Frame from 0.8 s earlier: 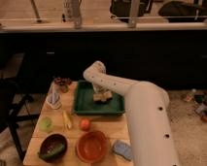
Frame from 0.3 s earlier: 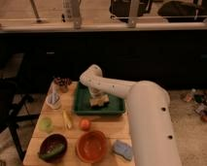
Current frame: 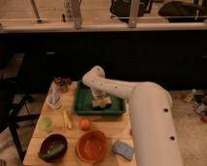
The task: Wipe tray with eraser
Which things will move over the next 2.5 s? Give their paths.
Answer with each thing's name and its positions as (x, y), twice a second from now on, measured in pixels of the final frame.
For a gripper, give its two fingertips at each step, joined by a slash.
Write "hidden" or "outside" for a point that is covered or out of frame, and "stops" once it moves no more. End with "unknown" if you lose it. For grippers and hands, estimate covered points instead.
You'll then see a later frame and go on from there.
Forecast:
beige and black eraser: (102, 104) (104, 99) (102, 98) (98, 101) (101, 103) (105, 101)
robot gripper: (103, 106)/(102, 102) (105, 102)/(103, 97) (103, 100)/(101, 96) (99, 103)/(97, 99) (102, 105)/(100, 101) (106, 103)/(104, 99)

